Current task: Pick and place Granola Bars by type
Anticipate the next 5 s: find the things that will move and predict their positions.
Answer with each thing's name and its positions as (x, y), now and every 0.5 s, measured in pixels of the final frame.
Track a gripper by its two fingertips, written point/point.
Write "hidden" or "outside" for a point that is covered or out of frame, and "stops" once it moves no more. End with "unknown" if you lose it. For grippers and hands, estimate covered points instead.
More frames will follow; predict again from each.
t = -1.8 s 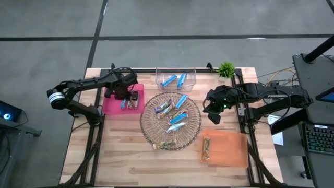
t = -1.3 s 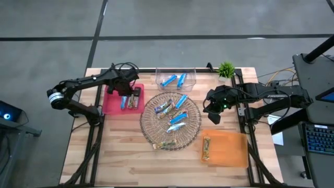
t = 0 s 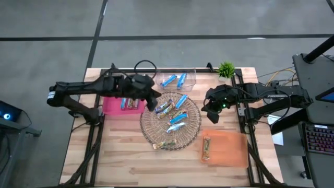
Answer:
robot's left gripper: (161, 95)/(161, 95) (162, 102)/(162, 102) (158, 106)/(158, 106) (151, 104)/(151, 104) stops
robot's right gripper: (201, 110)/(201, 110) (199, 109)/(199, 109) (197, 109)/(197, 109) (189, 116)/(189, 116) (181, 123)/(181, 123) (179, 129)/(179, 129) (181, 127)/(181, 127) (186, 120)/(186, 118) (186, 119)/(185, 113) (186, 122)/(185, 116) (184, 129)/(182, 123)

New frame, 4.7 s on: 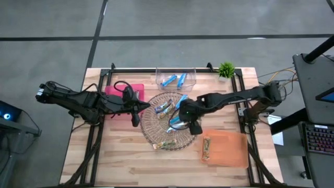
green and white granola bar: (176, 127) (176, 127) (176, 127) (176, 127) (176, 127) (176, 127) (176, 127) (176, 127) (177, 126) (180, 123) (188, 124)
robot's right gripper: (185, 126)/(184, 119) (183, 129)/(181, 123) (183, 130)/(181, 124) (182, 129)/(180, 124) (181, 130)/(179, 125) (181, 128)/(179, 123) (180, 128)/(179, 123) (180, 126)/(179, 124) (180, 126)/(179, 124) (183, 122)/(183, 120) (189, 124)/(189, 122)

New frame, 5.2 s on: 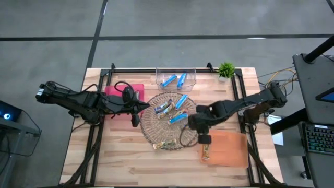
green and white granola bar: (192, 126) (201, 136) (211, 141) (221, 146) (220, 145) (215, 149) stops
robot's right gripper: (197, 130)/(197, 128) (206, 143)/(206, 140) (217, 148)/(218, 147) (221, 153)/(223, 152) (220, 153)/(223, 152) (216, 155)/(221, 153) (213, 149)/(215, 147) (208, 136)/(209, 135) (208, 125)/(208, 125) (207, 118)/(207, 118) (206, 114)/(206, 114)

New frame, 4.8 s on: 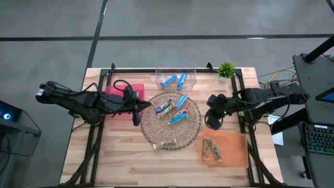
robot's left gripper: (151, 103)/(151, 103) (155, 95)/(157, 98) (162, 104)/(165, 110) (163, 121)/(165, 129) (165, 133)/(166, 141) (164, 141)/(166, 149) (164, 140)/(166, 148) (163, 138)/(165, 146) (162, 138)/(164, 145) (164, 141)/(166, 148) (163, 141)/(164, 148)
robot's right gripper: (206, 115)/(206, 115) (206, 113)/(206, 113) (206, 113)/(206, 113) (206, 113)/(206, 113) (206, 113)/(206, 113) (206, 113)/(206, 113) (211, 106)/(211, 106) (221, 108)/(221, 108) (231, 106)/(231, 106) stops

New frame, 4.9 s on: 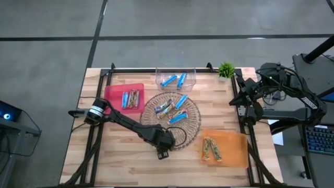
green and tan granola bar: (165, 144) (165, 144) (167, 143) (177, 137) (190, 133) (200, 136) (209, 140) (214, 142) stops
robot's left gripper: (163, 141)/(165, 148) (163, 144)/(165, 148) (165, 145)/(166, 148) (179, 137)/(179, 139) (189, 134)/(189, 136) (196, 138)/(197, 140) (206, 141)/(206, 144) (213, 144)/(214, 145) (216, 146)/(217, 146) (216, 143)/(217, 144) (214, 143)/(216, 143)

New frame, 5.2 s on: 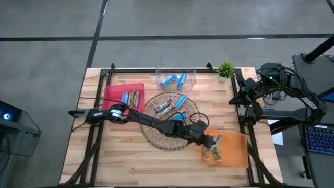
robot's left gripper: (214, 143)/(216, 143) (213, 143)/(217, 144) (213, 142)/(217, 144) (215, 143)/(215, 143) (215, 141)/(215, 142) (200, 126)/(200, 126) (192, 118)/(192, 118) (178, 112)/(178, 112) (157, 105)/(157, 105) (154, 101)/(154, 101) (154, 101)/(154, 101)
robot's right gripper: (228, 103)/(228, 103) (228, 103)/(228, 103) (227, 103)/(227, 103) (227, 103)/(227, 103) (228, 103)/(228, 103) (228, 103)/(228, 103) (224, 101)/(224, 101) (217, 99)/(217, 99) (204, 96)/(204, 96) (195, 97)/(195, 97) (189, 95)/(189, 95)

